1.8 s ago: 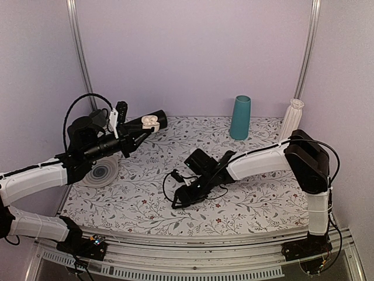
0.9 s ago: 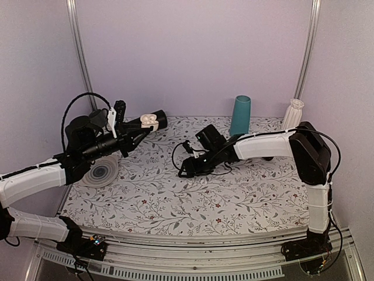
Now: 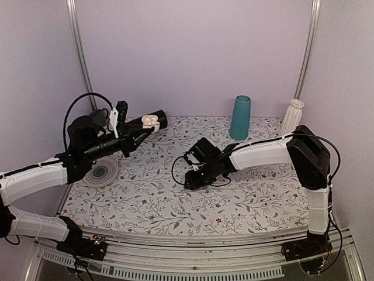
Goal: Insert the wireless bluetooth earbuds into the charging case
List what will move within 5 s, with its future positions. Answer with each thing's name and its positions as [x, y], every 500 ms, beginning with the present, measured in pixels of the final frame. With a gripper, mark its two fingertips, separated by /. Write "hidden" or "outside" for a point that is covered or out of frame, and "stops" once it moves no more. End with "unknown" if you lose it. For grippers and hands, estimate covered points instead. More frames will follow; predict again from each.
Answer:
white earbud charging case: [150, 122] [150, 122] [150, 122] [150, 122] [150, 121] [150, 121] [153, 123] [157, 129] [160, 130] [164, 133] [172, 143]
white wireless earbud: [188, 191] [188, 191] [188, 191] [188, 191] [188, 191] [188, 191] [188, 191] [192, 192] [196, 197] [198, 197] [197, 187]
robot's left gripper: [147, 128]/[150, 130] [147, 127]/[150, 130] [147, 127]/[150, 129] [147, 127]/[150, 129] [147, 126]/[150, 129] [147, 126]/[150, 128] [149, 128]/[152, 131] [154, 133]/[156, 135] [157, 136]/[159, 138] [161, 139]/[163, 141] [168, 148]/[170, 152]
robot's right gripper: [186, 186]/[195, 183] [189, 187]/[196, 184] [190, 188]/[196, 184] [189, 188]/[195, 184] [188, 187]/[193, 183] [189, 186]/[192, 183] [189, 186]/[191, 184] [193, 189]/[195, 187] [196, 196]/[198, 194] [199, 196]/[201, 194] [197, 185]/[199, 183]

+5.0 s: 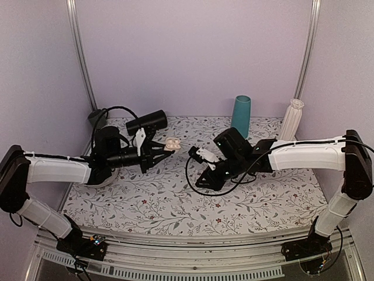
white earbud charging case: [172, 144] [176, 154] [179, 159] [181, 163] [181, 165] [180, 166] [180, 166] [182, 169] [185, 172] [185, 172] [184, 163]
white wireless earbud: [196, 186] [197, 183] [190, 170] [186, 166] [184, 167] [182, 168] [181, 168] [182, 171] [183, 173] [183, 173] [182, 164]
robot's left gripper: [169, 149]/[170, 153] [173, 157]/[174, 162] [176, 163]/[177, 167] [179, 166]/[179, 171] [180, 167]/[180, 172] [180, 167]/[180, 172] [179, 168]/[180, 173] [180, 172]/[181, 177] [182, 173]/[183, 178] [182, 173]/[183, 178] [182, 166]/[183, 171]
robot's right gripper: [197, 184]/[199, 182] [198, 182]/[200, 180] [191, 167]/[193, 165] [188, 166]/[189, 164] [186, 166]/[187, 165] [185, 167]/[187, 166] [184, 167]/[186, 166] [185, 172]/[188, 171] [184, 172]/[187, 172] [182, 170]/[189, 170] [192, 168]/[201, 166]

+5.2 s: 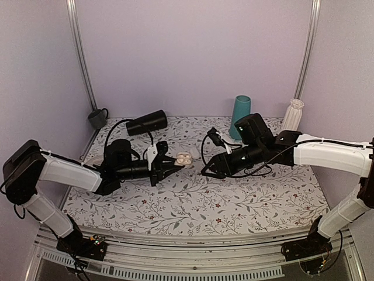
white earbud charging case: [184, 159] [170, 141] [163, 134] [162, 134] [161, 134] [161, 134] [160, 134] [159, 133] [158, 133] [156, 131] [155, 130]
white wireless earbud: [181, 160] [167, 143] [161, 136] [159, 137] [158, 136] [158, 136] [157, 136] [156, 136] [155, 135] [153, 133] [152, 133]
robot's left gripper: [179, 162]/[180, 167] [164, 141]/[166, 145] [159, 140]/[162, 143] [159, 139]/[161, 143] [157, 139]/[160, 142] [157, 139]/[160, 142] [156, 139]/[159, 143] [155, 138]/[158, 142] [154, 137]/[157, 141] [152, 136]/[155, 139] [152, 135]/[154, 139]
robot's right gripper: [202, 173]/[211, 170] [189, 191]/[198, 189] [180, 192]/[189, 190] [178, 194]/[187, 192] [176, 200]/[184, 197] [176, 199]/[184, 195] [179, 194]/[185, 190] [182, 196]/[189, 193] [179, 196]/[187, 193] [179, 199]/[186, 196] [177, 202]/[185, 198]

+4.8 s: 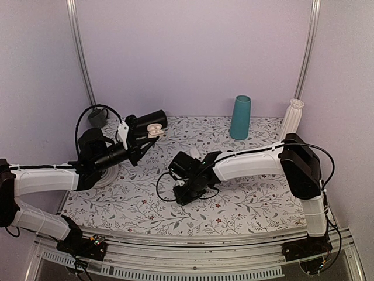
white earbud charging case: [155, 131] [154, 130] [153, 128] [153, 128] [155, 131] [163, 146] [175, 167] [177, 174] [180, 181] [182, 183] [183, 184]
white wireless earbud: [152, 133] [151, 132] [150, 130] [150, 130] [152, 133] [161, 148] [172, 169] [175, 175] [178, 182] [179, 184] [181, 185]
robot's left gripper: [152, 136]/[155, 139] [151, 135]/[154, 138] [149, 133]/[152, 136] [149, 133]/[152, 136] [151, 136]/[154, 139] [160, 151]/[162, 155] [172, 170]/[173, 175] [174, 177]/[175, 182] [176, 182]/[177, 187] stops
robot's right gripper: [178, 202]/[185, 198] [179, 201]/[185, 198] [177, 202]/[183, 199] [179, 201]/[183, 199] [179, 200]/[182, 198] [192, 200]/[195, 198] [194, 197]/[196, 195] [196, 192]/[197, 190] [198, 190]/[199, 189] [196, 186]/[197, 185] [195, 190]/[196, 189]

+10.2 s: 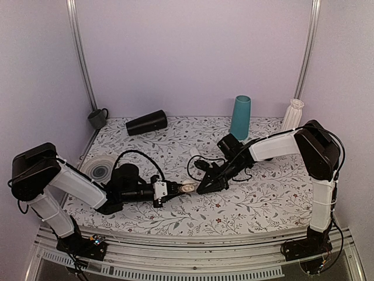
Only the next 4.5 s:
white earbud charging case: [188, 187] [187, 182] [183, 177] [182, 170] [181, 165] [181, 161] [177, 152] [174, 139] [173, 146] [173, 155]
white wireless earbud: [186, 188] [184, 184] [181, 179] [179, 172] [179, 170] hidden hidden hidden hidden hidden
white wireless earbud: [192, 187] [190, 183] [186, 178] [184, 172] [184, 169] hidden hidden hidden hidden hidden
robot's left gripper: [183, 187]/[184, 192] [182, 183]/[183, 188] [178, 179]/[180, 184] [175, 172]/[177, 177] [178, 167]/[180, 173] [176, 162]/[177, 167] [173, 155]/[175, 159] [167, 138]/[169, 139] [169, 148]/[171, 147] [164, 155]/[170, 153]
robot's right gripper: [198, 191]/[199, 192] [198, 187]/[199, 188] [198, 181]/[199, 182] [200, 175]/[202, 176] [190, 158]/[193, 159] [185, 151]/[187, 150] [196, 151]/[199, 149] [215, 133]/[223, 133] [218, 131]/[228, 131] [219, 133]/[230, 133]

